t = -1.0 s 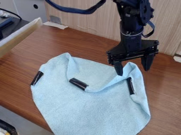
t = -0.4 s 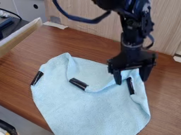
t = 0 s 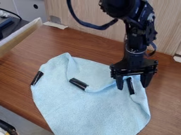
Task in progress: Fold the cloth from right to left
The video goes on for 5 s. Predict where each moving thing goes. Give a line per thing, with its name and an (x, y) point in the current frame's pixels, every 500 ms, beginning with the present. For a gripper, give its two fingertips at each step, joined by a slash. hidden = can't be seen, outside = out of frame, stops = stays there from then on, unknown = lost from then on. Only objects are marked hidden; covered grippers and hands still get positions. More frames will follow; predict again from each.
light blue cloth with black tape: (91, 98) (91, 98) (91, 98) (91, 97) (90, 97) (89, 97) (84, 96) (79, 95) stops
black robot gripper: (120, 90)/(145, 87) (120, 91)/(143, 90) (122, 93)/(140, 92) (128, 92)/(134, 92) (128, 90)/(133, 90) (126, 82)/(131, 82) (111, 76)/(116, 76) (90, 76)/(94, 75) (85, 85)/(89, 84) (79, 84)/(92, 80) (76, 82)/(98, 77)

